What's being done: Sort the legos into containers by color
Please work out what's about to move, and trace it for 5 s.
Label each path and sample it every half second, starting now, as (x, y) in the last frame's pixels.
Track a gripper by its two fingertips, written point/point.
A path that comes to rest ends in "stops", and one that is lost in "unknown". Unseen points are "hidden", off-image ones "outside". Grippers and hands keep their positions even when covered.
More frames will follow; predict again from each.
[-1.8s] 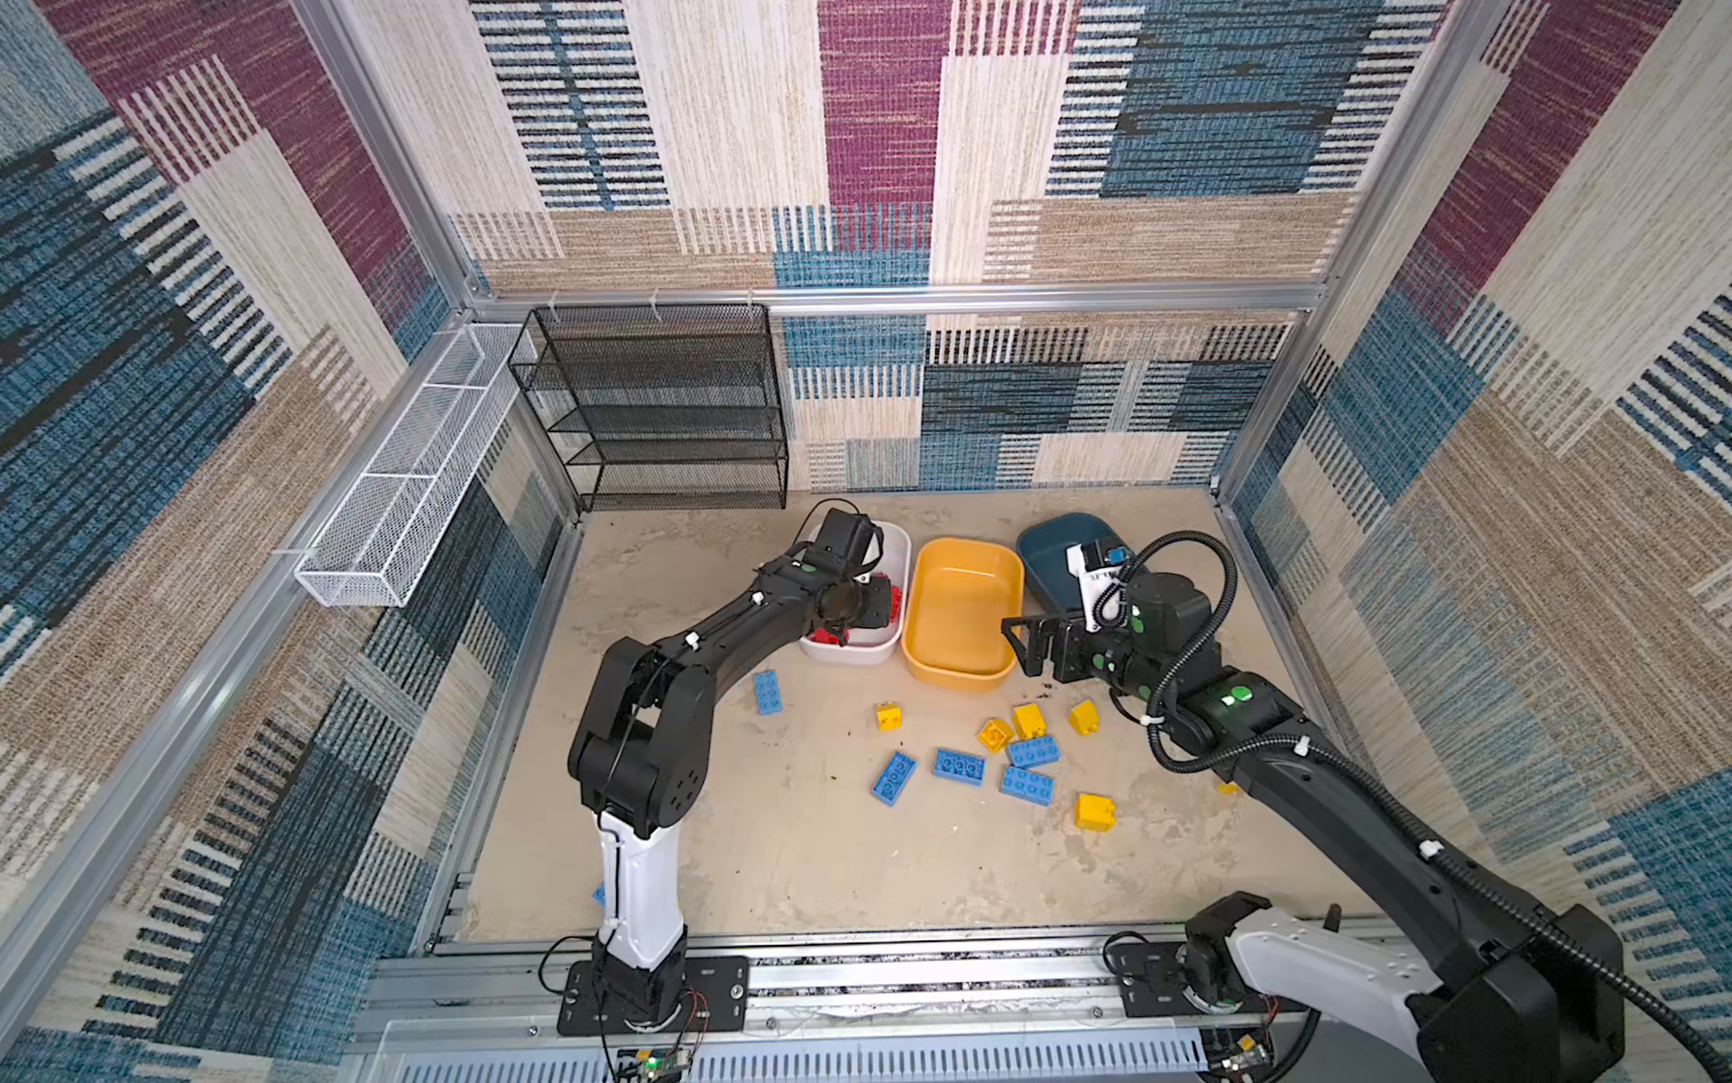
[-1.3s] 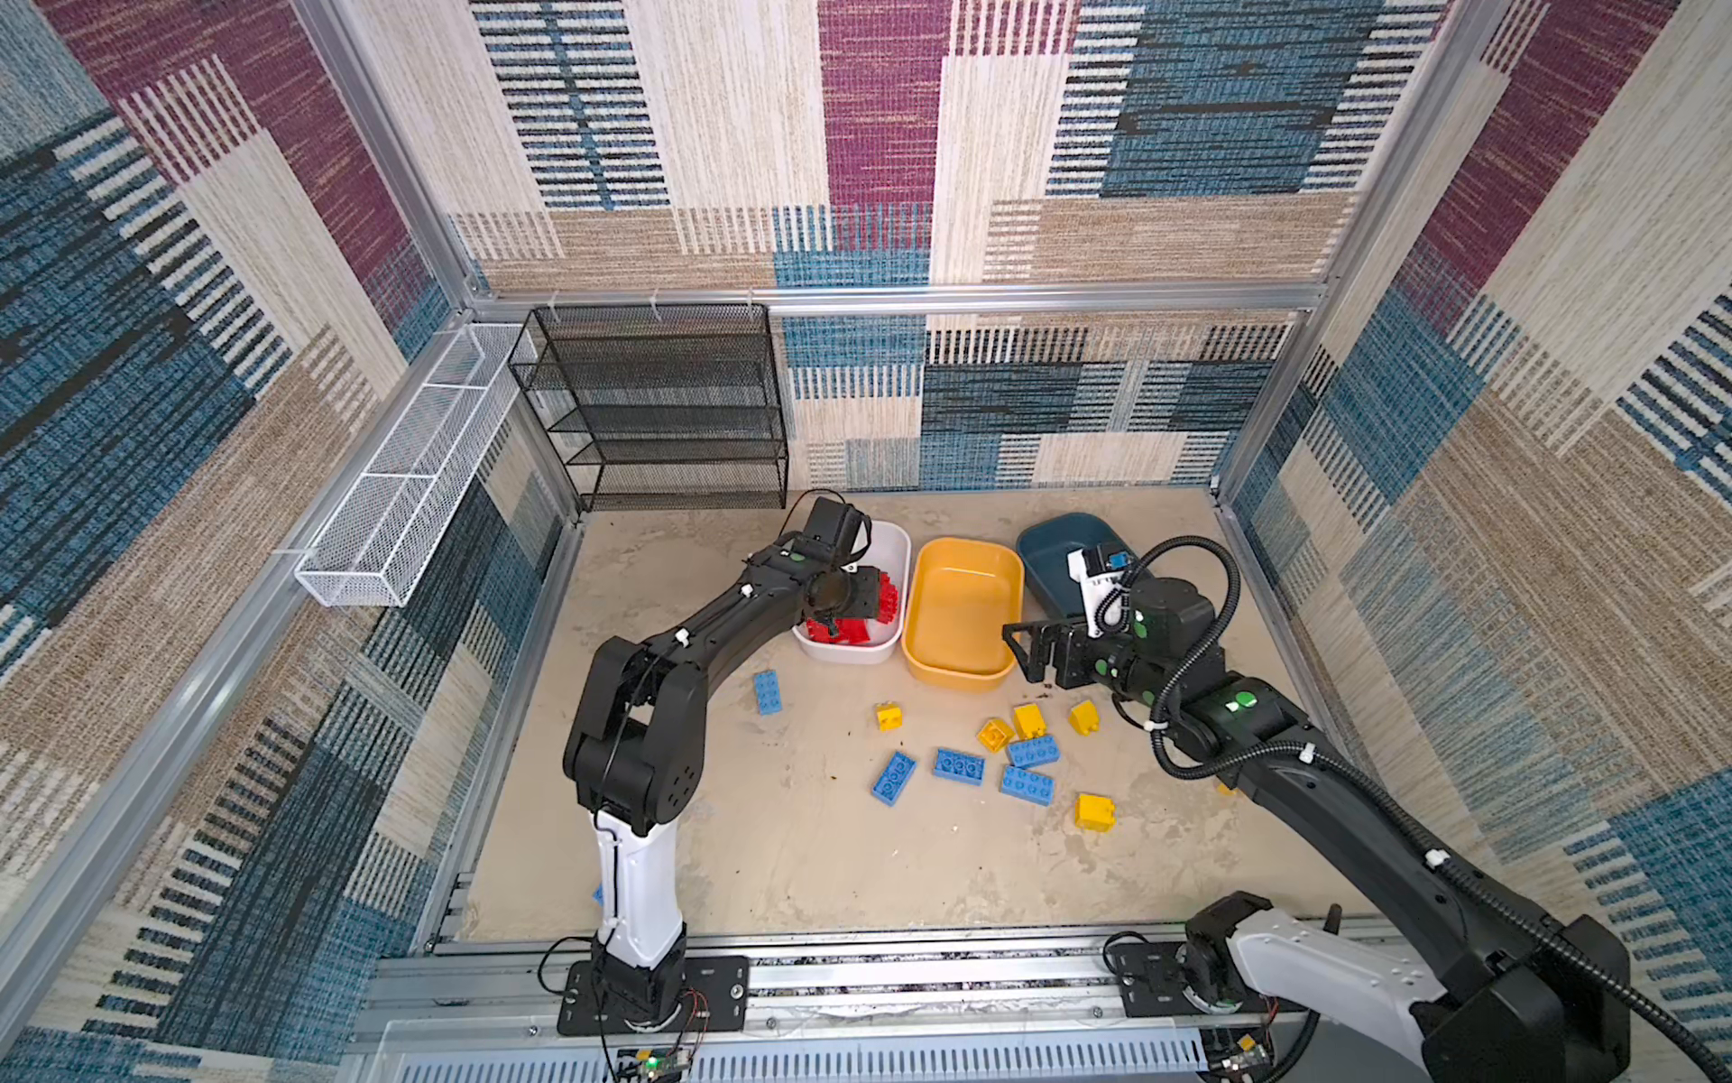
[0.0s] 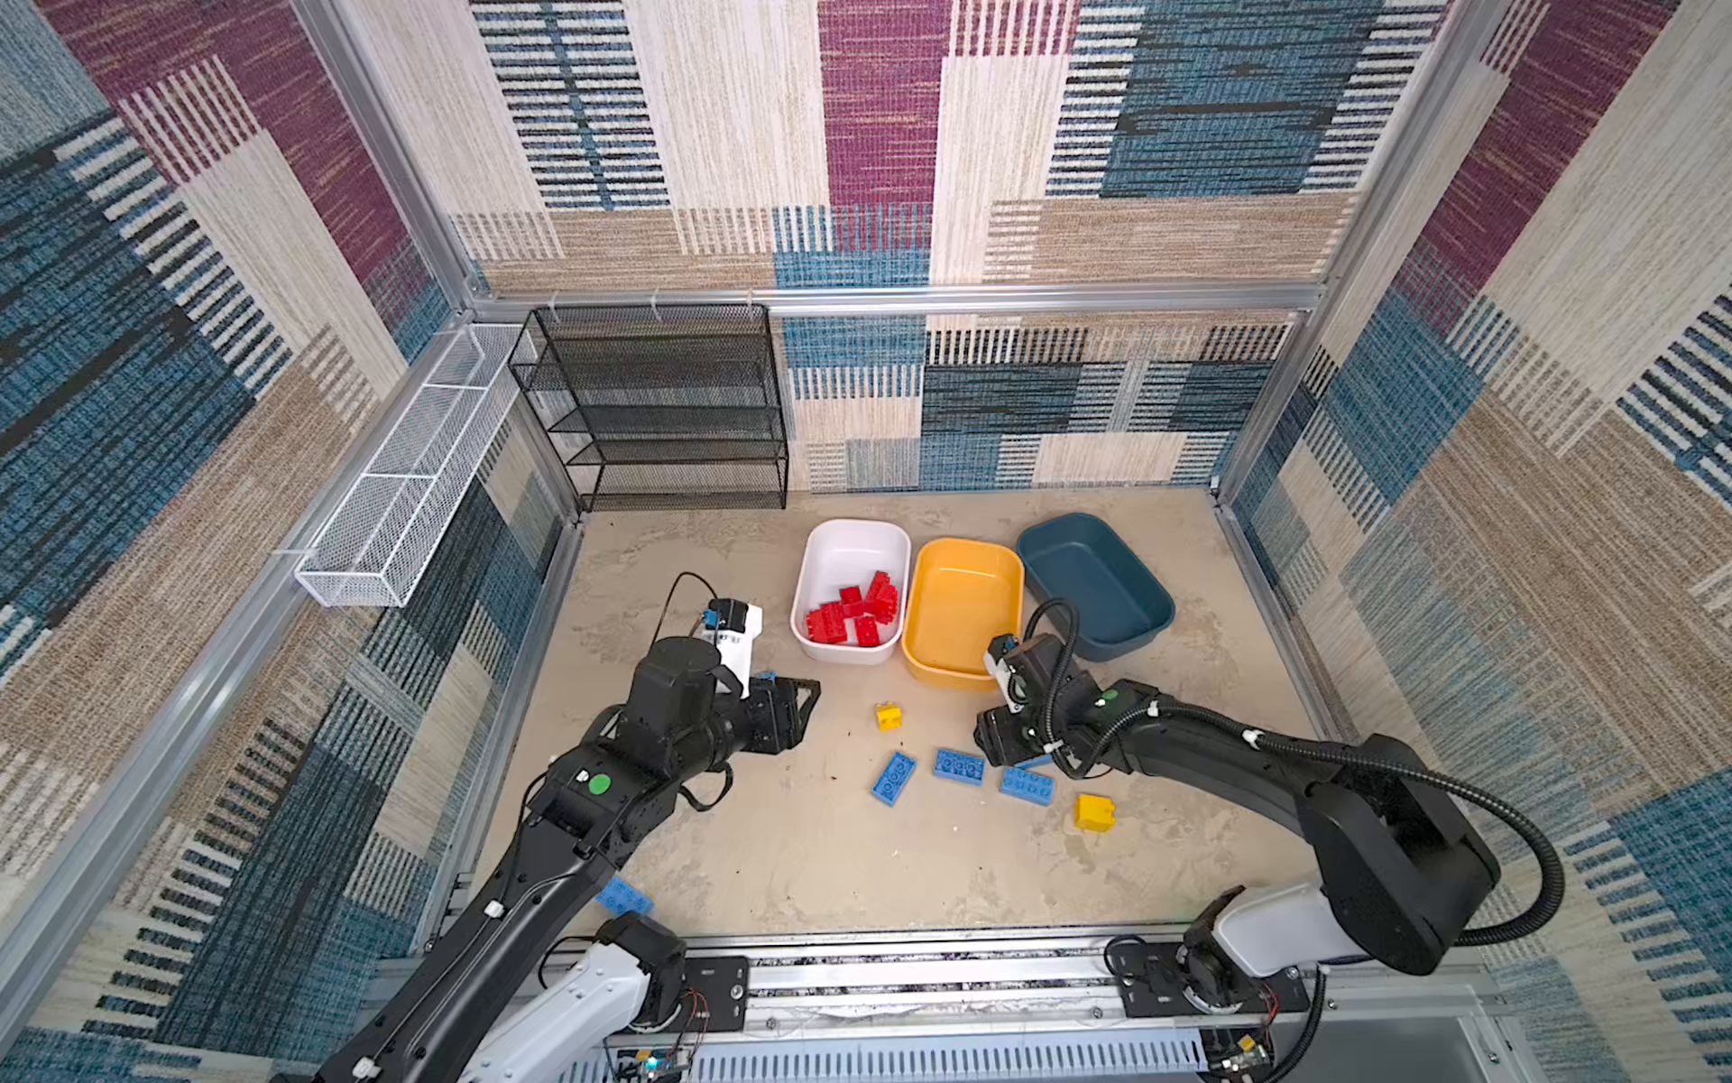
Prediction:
small yellow lego brick: hidden hidden (985, 726) hidden hidden hidden hidden hidden (947, 611) (936, 597) (936, 596)
left gripper: (820, 685)/(801, 742) (817, 696)/(798, 753) (817, 698)/(798, 755) (817, 706)/(797, 763) (817, 715)/(796, 772) (817, 715)/(796, 772) (819, 723)/(798, 776) (828, 737)/(812, 785) (844, 746)/(832, 791) (898, 714)/(889, 757) (922, 707)/(914, 741)
right gripper: (977, 726)/(993, 764) (974, 728)/(991, 766) (974, 713)/(993, 750) (972, 718)/(990, 756) (969, 728)/(985, 766) (966, 720)/(982, 758) (960, 688)/(976, 726) (938, 614)/(953, 652) (946, 566)/(957, 605) (973, 593)/(988, 638) (993, 621)/(1013, 671)

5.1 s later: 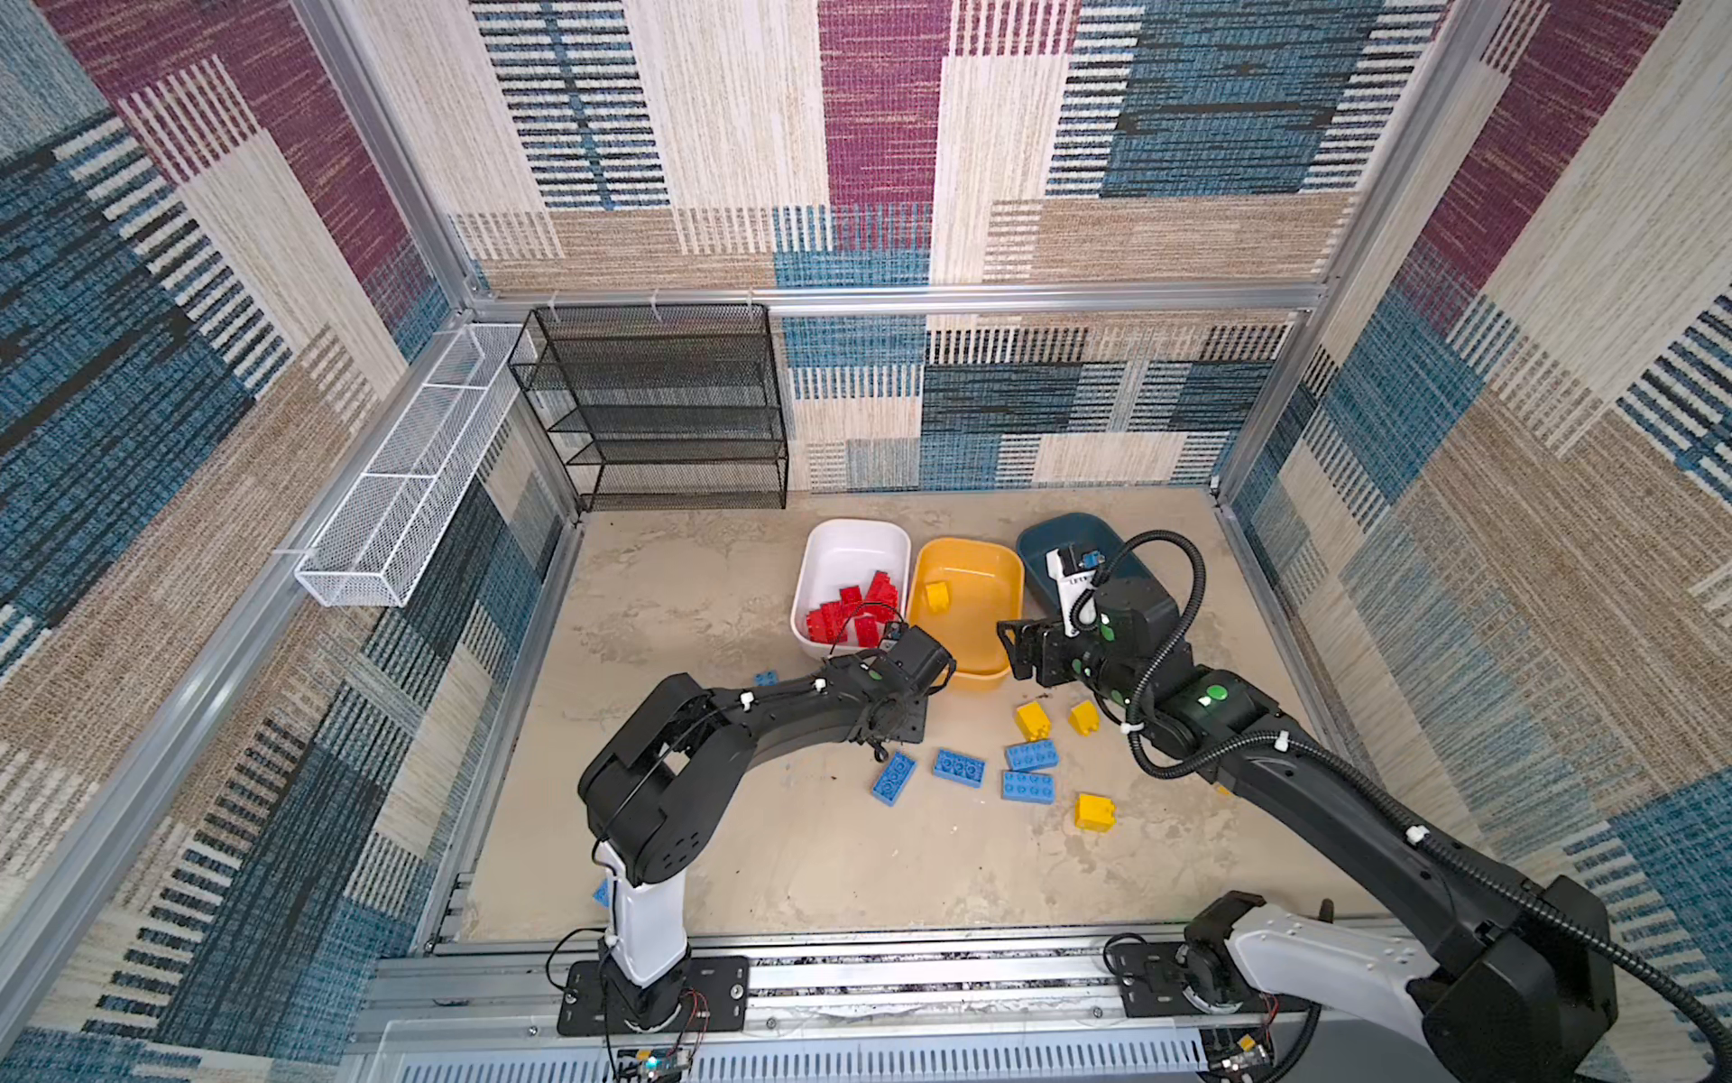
yellow lego brick: (1031, 720) hidden hidden hidden hidden hidden hidden hidden hidden (985, 606) (985, 606)
left gripper: (926, 707)/(917, 739) (945, 665)/(935, 702) (956, 634)/(945, 675) (930, 653)/(918, 695) (905, 671)/(892, 715) (878, 691)/(864, 739) (851, 715)/(835, 770) (847, 722)/(830, 777) (868, 740)/(847, 790) (971, 772)/(939, 812) (1029, 782)/(1008, 818)
right gripper: (996, 625)/(1018, 677) (999, 659)/(1024, 711) (1002, 687)/(1028, 740) (1006, 695)/(1024, 745) (1009, 703)/(1020, 749) (1012, 709)/(1018, 752) (1012, 704)/(1018, 745) (994, 654)/(1002, 695) (969, 585)/(978, 626) (985, 531)/(999, 574) (1009, 535)/(1025, 580)

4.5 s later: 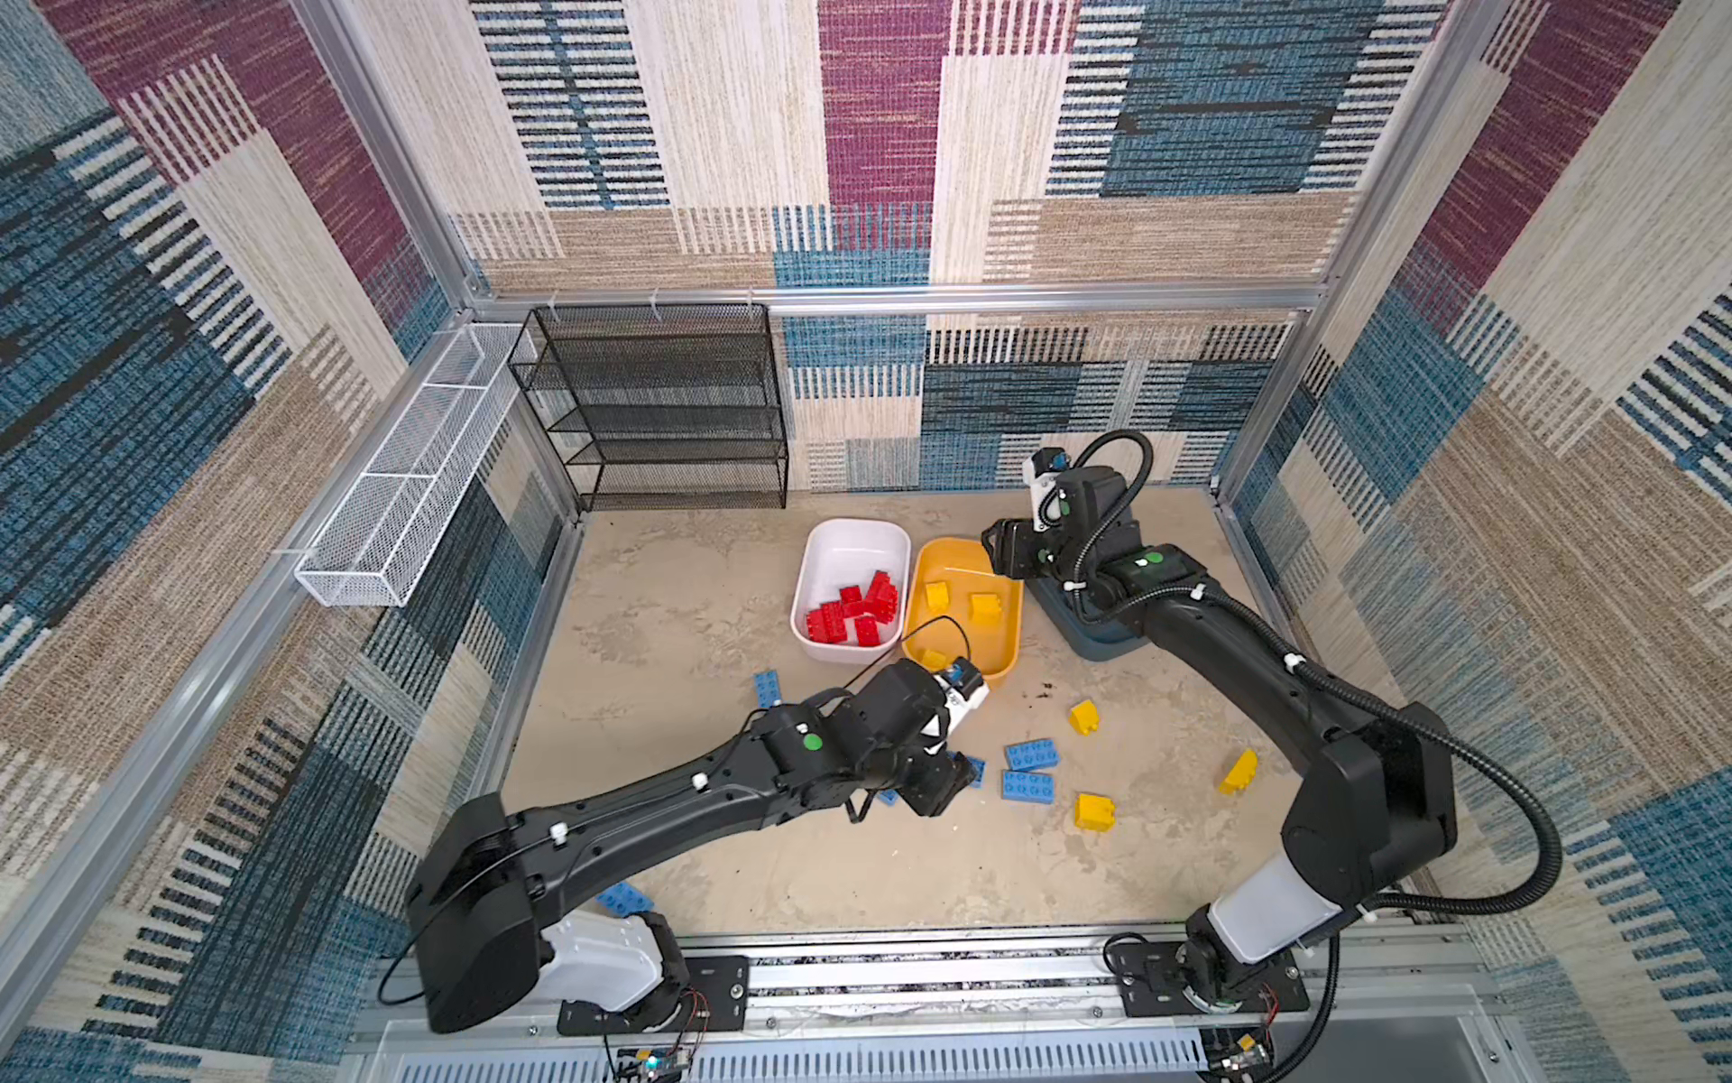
square yellow lego brick: (1093, 810) (1096, 808) (1098, 807) (1087, 793) (1074, 780) hidden hidden hidden (936, 615) stops
left gripper: (971, 772)/(939, 812) (1029, 782)/(1008, 818) (1087, 792)/(1077, 824) (1095, 782)/(1085, 812) (1033, 717)/(1014, 752) (965, 629)/(941, 671) (969, 604)/(953, 644) (932, 658)/(913, 703) (896, 712)/(874, 761) (869, 723)/(844, 780) (855, 726)/(831, 785)
right gripper: (985, 531)/(999, 574) (1009, 535)/(1025, 580) (1032, 540)/(1050, 585) (1050, 555)/(1070, 606) (1061, 598)/(1079, 651) (1060, 657)/(1072, 706) (1045, 696)/(1061, 745) (1045, 697)/(1055, 742) (1045, 699)/(1050, 739) (1053, 704)/(1058, 742) (1031, 647)/(1042, 693)

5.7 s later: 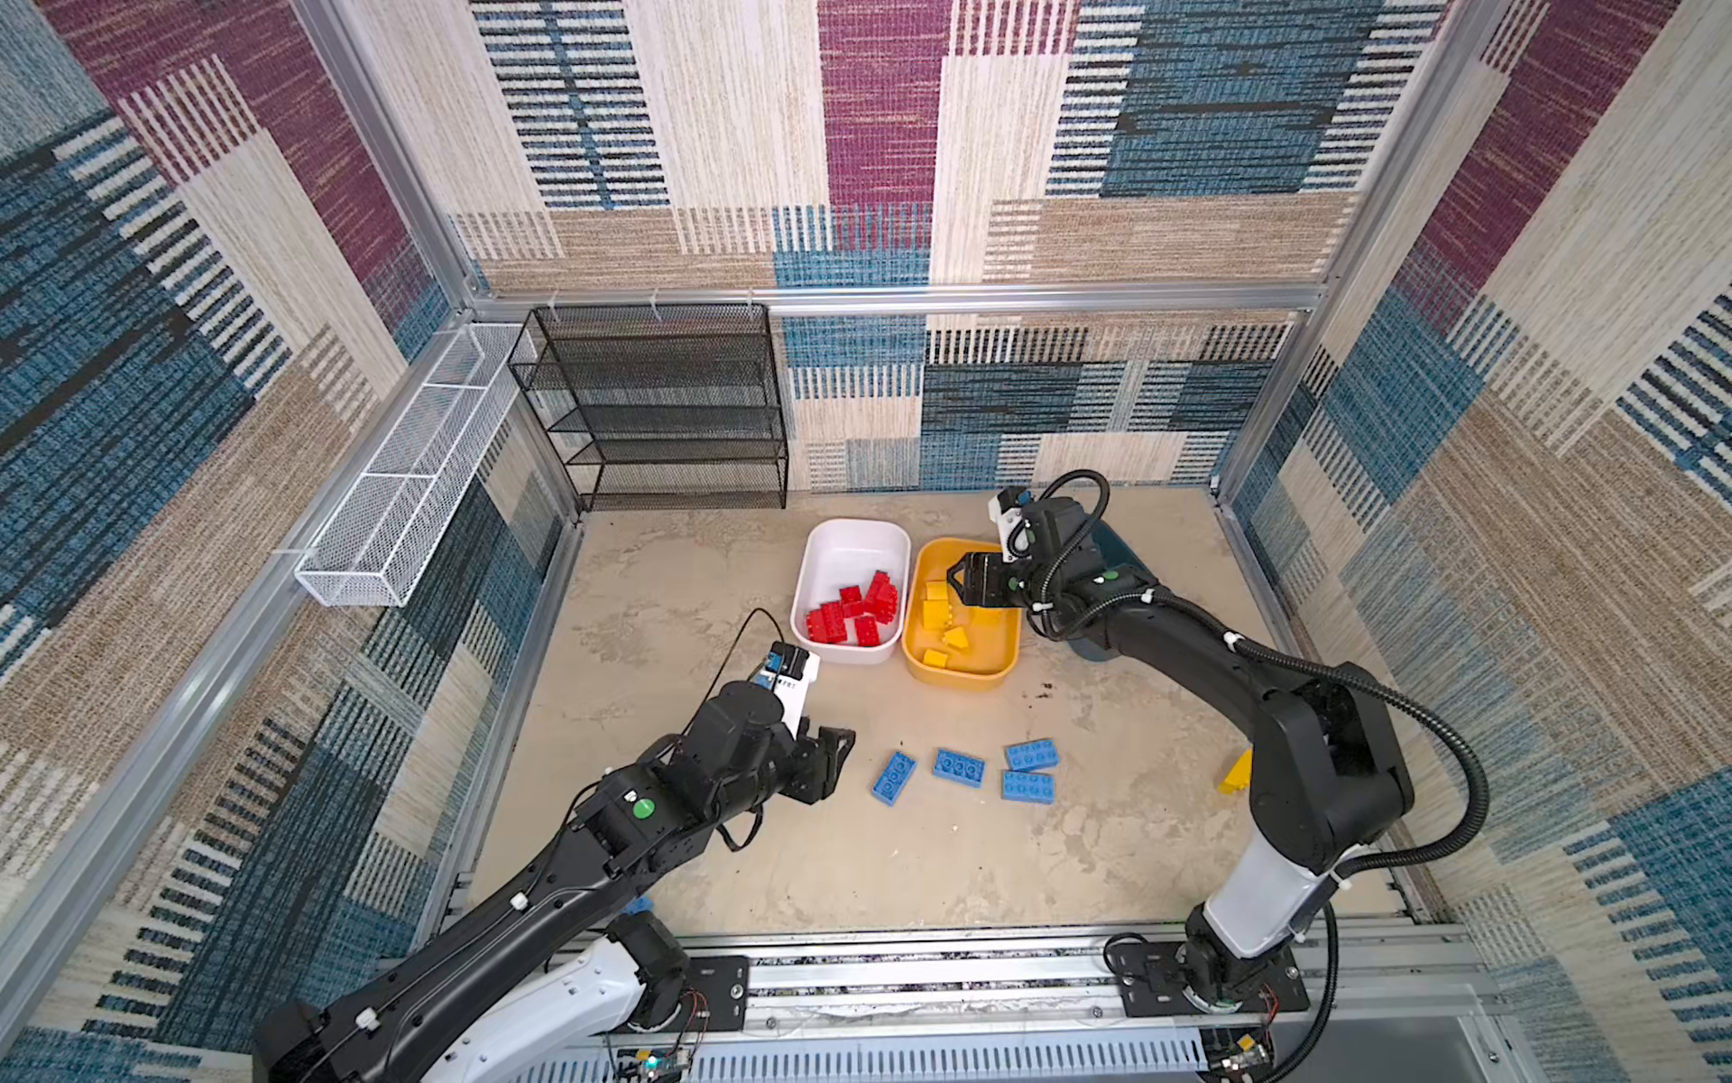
left gripper: (852, 734)/(828, 793) (1015, 758)/(986, 810) (1177, 782)/(1145, 826) (1231, 810)/(1196, 850) (1250, 801)/(1218, 839) (1236, 786)/(1209, 830) (1230, 792)/(1198, 839) (1254, 809)/(1214, 847) (1230, 807)/(1193, 847) (1206, 805)/(1173, 847) (1072, 741)/(1048, 778)
right gripper: (950, 566)/(966, 604) (932, 513)/(958, 565) (915, 460)/(950, 525) (912, 498)/(953, 566) (926, 512)/(966, 585) (931, 520)/(971, 593) (933, 521)/(973, 595) (945, 514)/(982, 590) (959, 512)/(996, 588) (974, 509)/(1009, 585) (1044, 516)/(1066, 583)

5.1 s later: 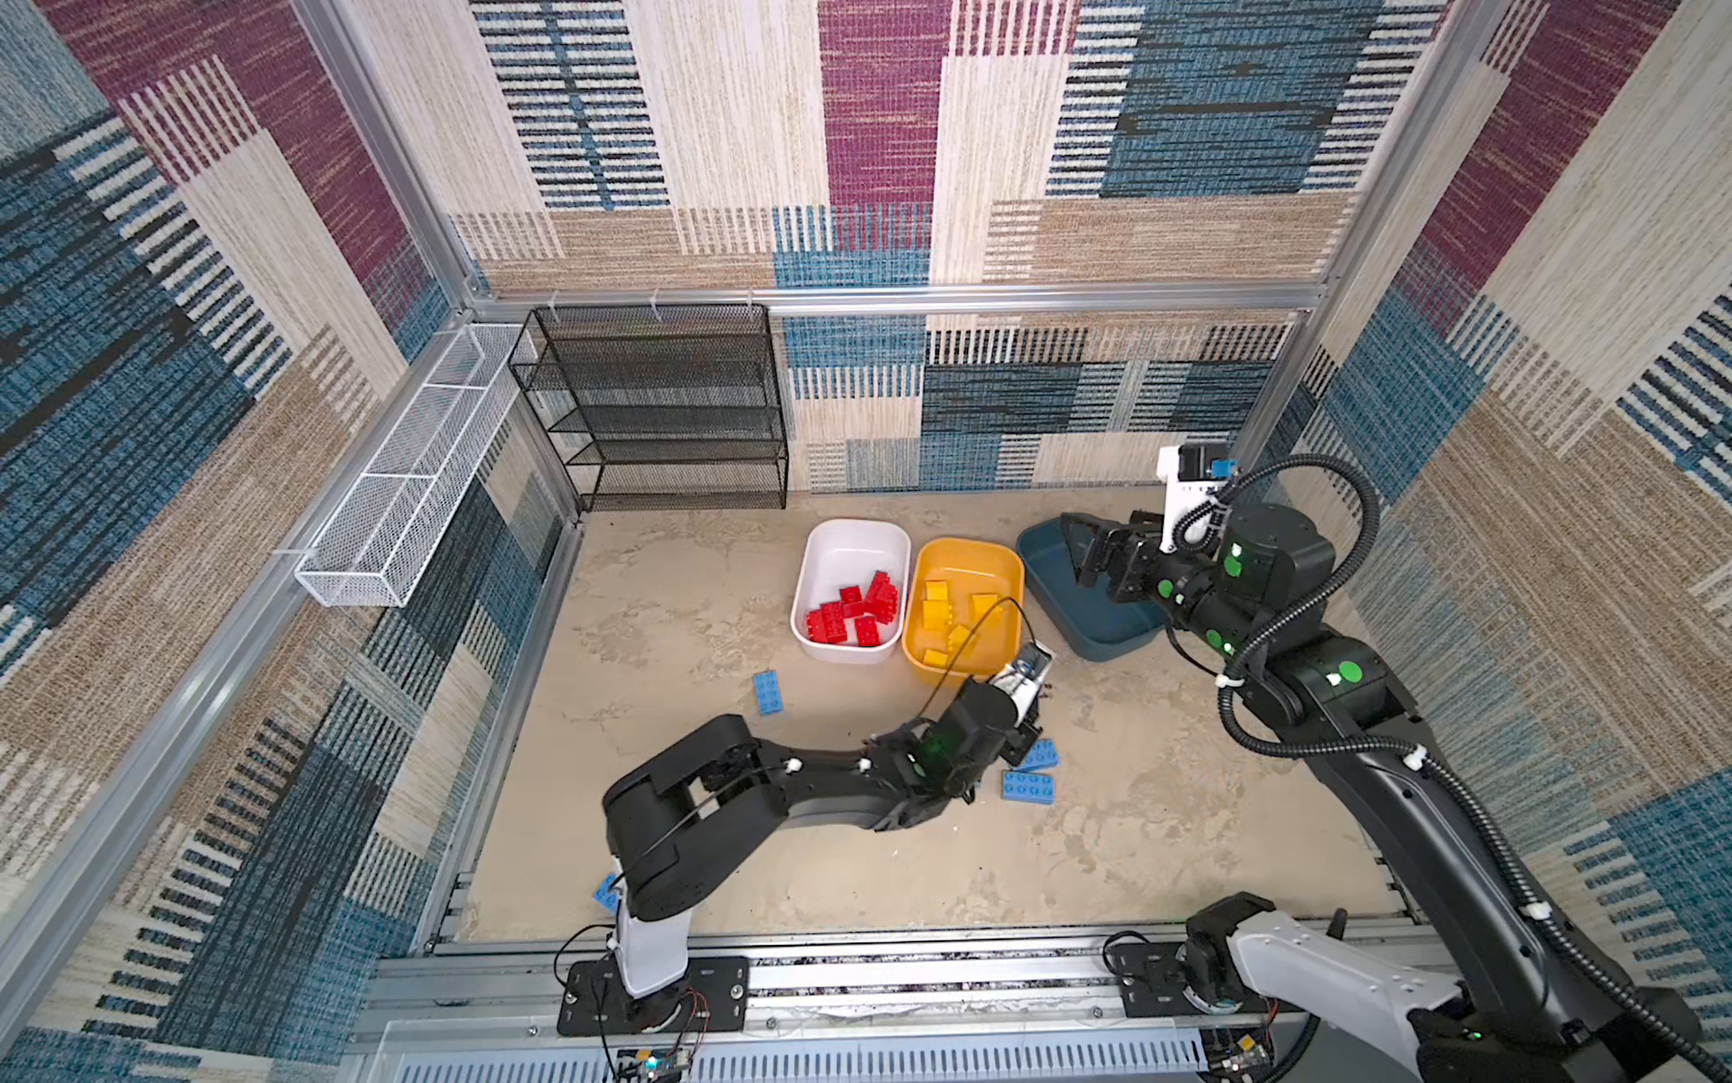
blue lego brick: (1031, 753) (1031, 753) (1031, 753) (1031, 753) hidden hidden hidden hidden (1082, 590) hidden (1082, 582)
left gripper: (1039, 726)/(1018, 761) (988, 625)/(974, 666) (985, 612)/(974, 658) (907, 685)/(890, 739) (869, 736)/(847, 796) (863, 742)/(844, 801) (872, 771)/(849, 826) (881, 800)/(860, 848) (900, 791)/(881, 837) (916, 783)/(897, 829) (923, 788)/(901, 831)
right gripper: (1061, 517)/(1080, 582) (1058, 588)/(1074, 644) (1034, 653)/(1058, 704) (1012, 720)/(1026, 766) (1004, 739)/(1015, 785) (1009, 734)/(1018, 777) (1034, 620)/(1037, 662) (1071, 541)/(1062, 578) (1074, 540)/(1069, 581) (1058, 579)/(1069, 623) (1045, 593)/(1066, 639)

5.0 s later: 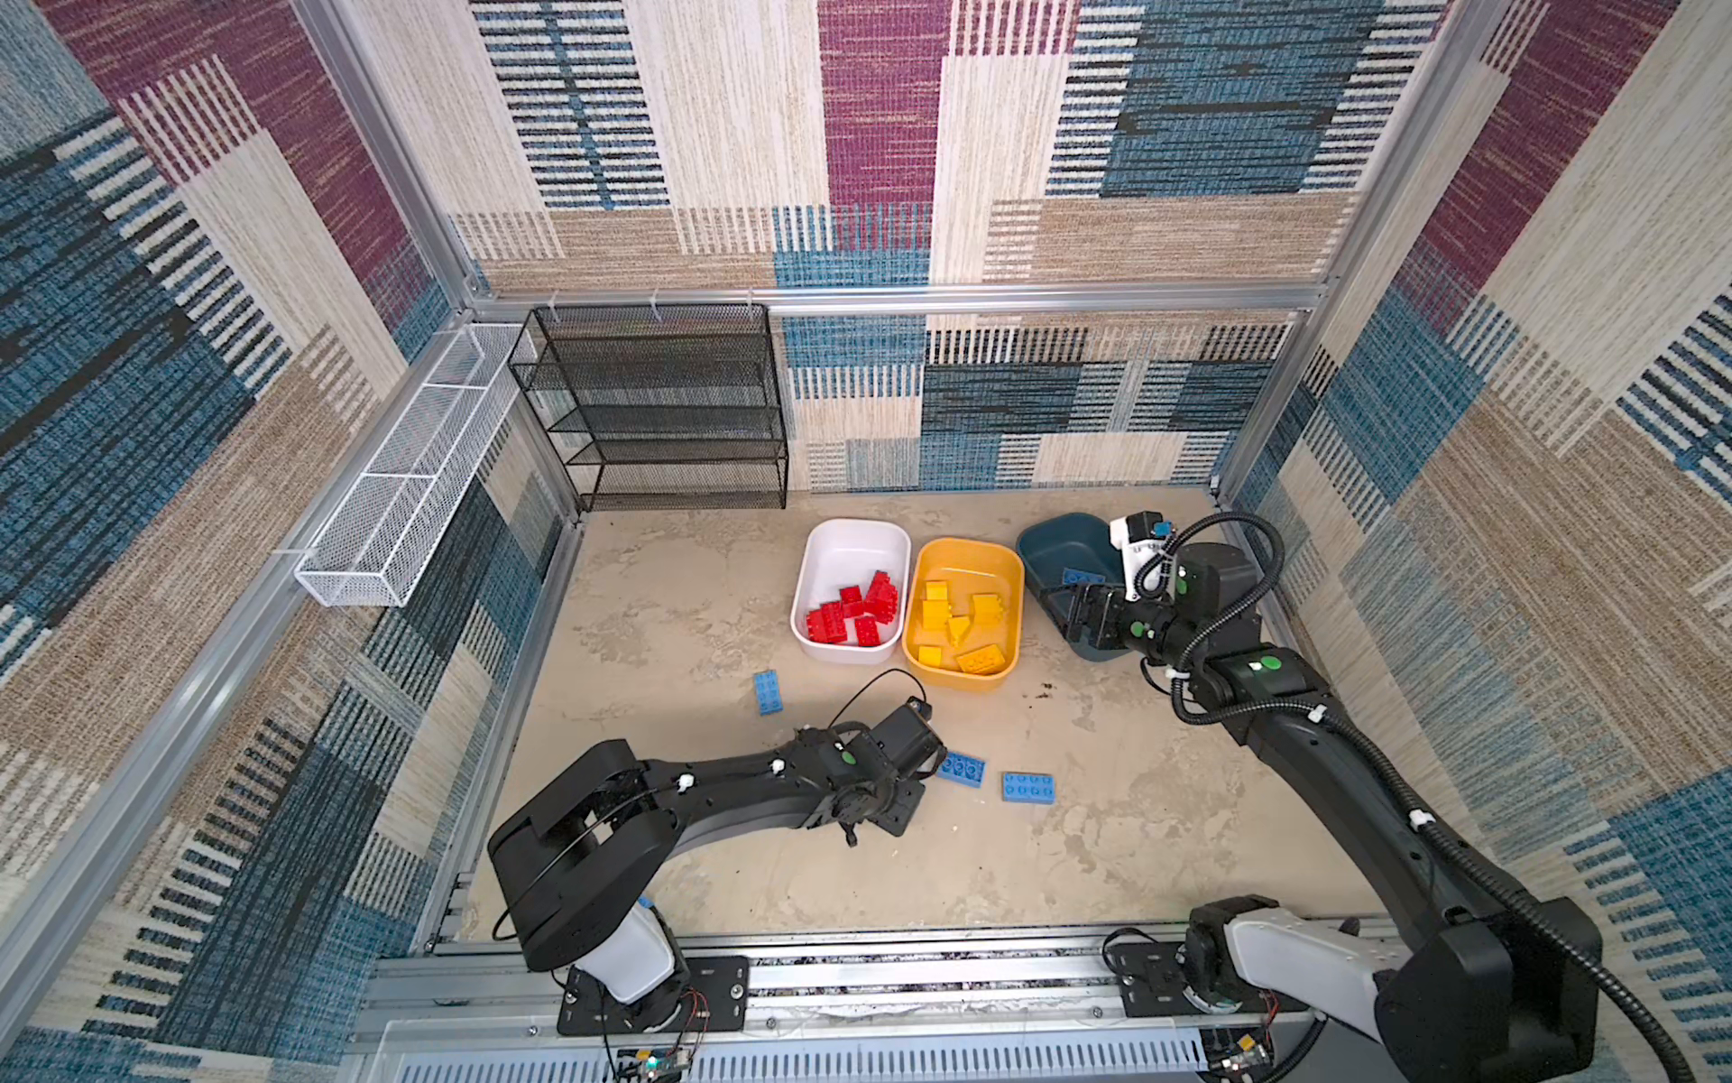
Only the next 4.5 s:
blue lego brick: hidden (985, 699) (1055, 647) hidden hidden (1107, 628) stops
blue lego brick: (958, 766) (958, 766) (958, 766) (958, 766) (958, 766) (958, 766) (958, 766) (958, 766) (965, 756) (967, 704)
left gripper: (923, 788)/(901, 831) (993, 709)/(969, 753) (1082, 637)/(1057, 678) (1117, 600)/(1093, 642) (1095, 609)/(1068, 657) (1011, 657)/(985, 705) (926, 708)/(901, 766) (840, 759)/(818, 827) (821, 771)/(801, 839) (820, 773)/(801, 839)
right gripper: (1045, 593)/(1066, 639) (1042, 544)/(1072, 604) (1044, 529)/(1080, 598) (1055, 542)/(1091, 621) (1075, 560)/(1097, 638) (1081, 599)/(1088, 665) (1019, 673)/(1034, 728) (957, 746)/(980, 791) (953, 759)/(975, 801) (955, 714)/(978, 756)

